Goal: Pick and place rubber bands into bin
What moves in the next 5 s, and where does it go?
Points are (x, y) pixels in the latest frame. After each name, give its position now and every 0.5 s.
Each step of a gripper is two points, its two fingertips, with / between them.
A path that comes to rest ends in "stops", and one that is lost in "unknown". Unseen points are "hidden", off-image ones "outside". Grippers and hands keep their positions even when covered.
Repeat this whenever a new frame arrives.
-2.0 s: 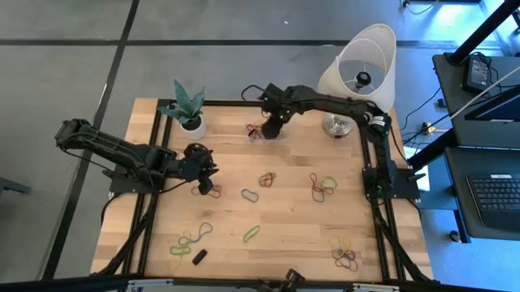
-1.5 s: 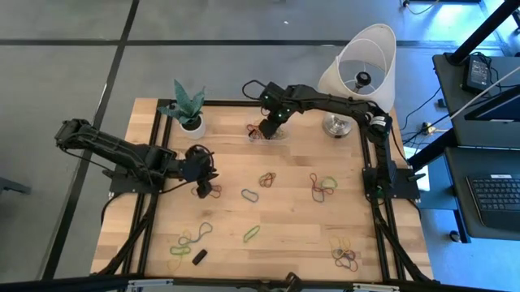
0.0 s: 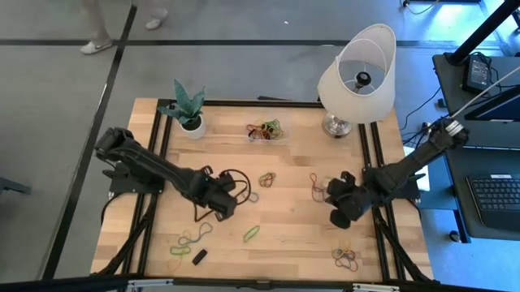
long gray rubber band: (196, 234) (196, 234) (196, 234) (196, 234) hidden hidden hidden (261, 121) (259, 127) (258, 130) hidden
robot's left gripper: (222, 191)/(224, 195) (208, 213)/(212, 220) (194, 230)/(201, 239) (198, 237)/(201, 242) (206, 230)/(206, 230) (220, 188)/(220, 189) (253, 133)/(253, 133) (262, 112)/(263, 112) (260, 120)/(260, 120) (263, 114)/(264, 119) (268, 147)/(268, 147)
robot's right gripper: (326, 202)/(326, 202) (333, 209)/(333, 209) (334, 210)/(334, 210) (334, 210)/(334, 210) (334, 211)/(334, 210) (333, 211)/(333, 211) (331, 208)/(331, 208) (326, 199)/(326, 199) (320, 192)/(320, 192) stops

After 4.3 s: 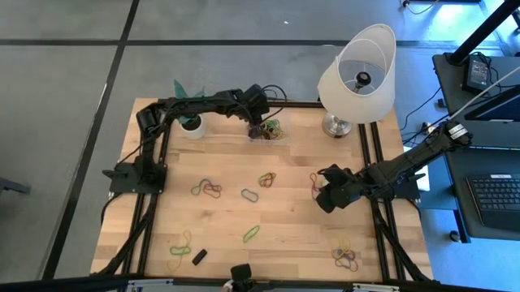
round green rubber band: (328, 183) (328, 183) hidden hidden hidden hidden hidden hidden hidden hidden (280, 133)
robot's left gripper: (261, 117)/(262, 121) (265, 127)/(266, 130) (268, 178)/(268, 178) (262, 210)/(262, 210) (253, 211)/(253, 211) (226, 191)/(226, 191) (212, 176)/(212, 176) (210, 172)/(210, 172) (209, 168)/(209, 169) (205, 160)/(205, 160) (205, 159)/(205, 159)
robot's right gripper: (320, 191)/(320, 191) (320, 191)/(320, 191) (320, 189)/(320, 189) (332, 180)/(334, 177) (335, 186)/(340, 182) (324, 185)/(326, 184) (320, 179)/(320, 179) (294, 156)/(294, 156) (269, 131)/(269, 131) (277, 129)/(278, 128) (280, 131)/(283, 128)

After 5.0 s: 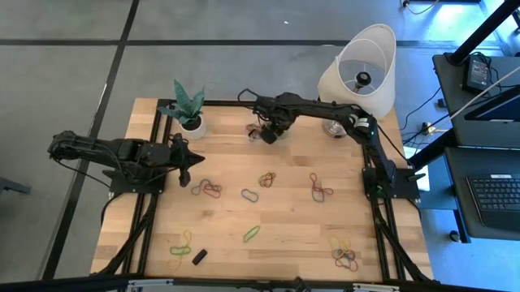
oval green rubber band: (180, 250) (180, 250) (180, 250) (180, 250) (180, 250) (180, 250) (180, 250) hidden hidden hidden (247, 160)
robot's left gripper: (205, 159)/(205, 159) (205, 168)/(205, 169) (207, 177)/(207, 177) (213, 178)/(213, 178) (214, 190)/(214, 190) (202, 209)/(202, 209) (180, 231)/(184, 236) (177, 243)/(179, 250) (178, 247)/(178, 247) (195, 233)/(195, 233) (244, 167)/(244, 167)
robot's right gripper: (279, 131)/(282, 128) (277, 131)/(277, 131) (275, 158)/(275, 158) (283, 172)/(283, 172) (314, 189)/(314, 189) (328, 190)/(328, 189) (328, 190)/(328, 189) (326, 190)/(327, 189) (326, 190)/(326, 189) (324, 191)/(324, 189) (319, 189)/(320, 188)

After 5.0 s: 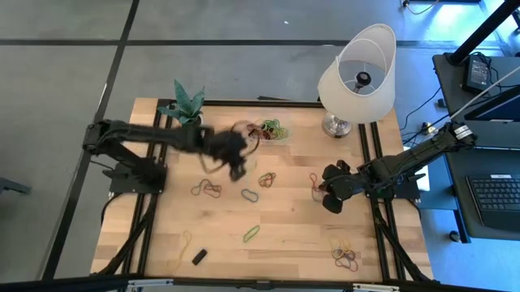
oval green rubber band: (247, 160) (266, 127) (266, 126) stops
robot's left gripper: (246, 162)/(246, 162) (260, 121)/(260, 121) (256, 119)/(257, 122) (253, 116)/(255, 121) (245, 134)/(245, 135) (235, 186)/(235, 186) (220, 190)/(220, 190) (219, 182)/(219, 182) stops
robot's right gripper: (319, 189)/(320, 188) (318, 182)/(318, 181) (317, 174)/(317, 174) (316, 170)/(317, 169) (315, 170)/(316, 170) (296, 185)/(297, 183) (269, 184)/(270, 182) (266, 183)/(266, 181) (259, 184)/(260, 178) (251, 197)/(251, 189) (254, 196)/(254, 195)

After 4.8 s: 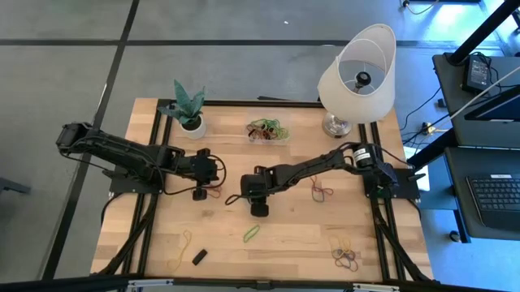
robot's left gripper: (219, 179)/(219, 179) (219, 177)/(219, 177) (219, 174)/(219, 174) (219, 162)/(219, 162) (220, 162)/(220, 162) (220, 167)/(220, 167) (221, 170)/(221, 170) (228, 170)/(228, 170) (228, 175)/(228, 175) (227, 178)/(227, 178) (228, 184)/(228, 185)
robot's right gripper: (253, 200)/(254, 194) (253, 184)/(253, 184) (266, 123)/(266, 123) (279, 126)/(279, 126) (276, 127)/(279, 124) (275, 128)/(280, 124) (275, 126)/(280, 123) (280, 124)/(284, 121) (275, 125)/(277, 123) (271, 139)/(271, 139) (301, 176)/(301, 176)

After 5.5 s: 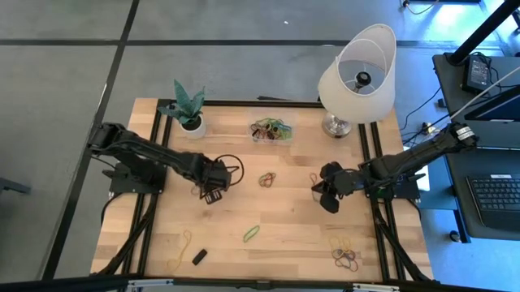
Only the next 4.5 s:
twisted gray rubber band: (201, 187) (200, 187) (199, 187) hidden hidden hidden (260, 130) (271, 128) stops
red rubber band: hidden hidden (211, 191) (215, 190) (224, 192) (233, 188) stops
robot's left gripper: (210, 179)/(212, 183) (203, 177)/(205, 184) (201, 183)/(202, 183) (211, 187)/(211, 187) (219, 187)/(219, 187) (225, 185)/(225, 185) (246, 145)/(246, 145) (274, 115)/(274, 115) (273, 123)/(273, 126) (270, 116)/(271, 122)
robot's right gripper: (312, 190)/(312, 190) (311, 192)/(311, 192) (311, 192)/(311, 192) (311, 192)/(311, 192) (311, 192)/(311, 192) (311, 192)/(311, 192) (310, 187)/(310, 187) (308, 175)/(308, 175) (308, 170)/(308, 170) (309, 170)/(309, 170)

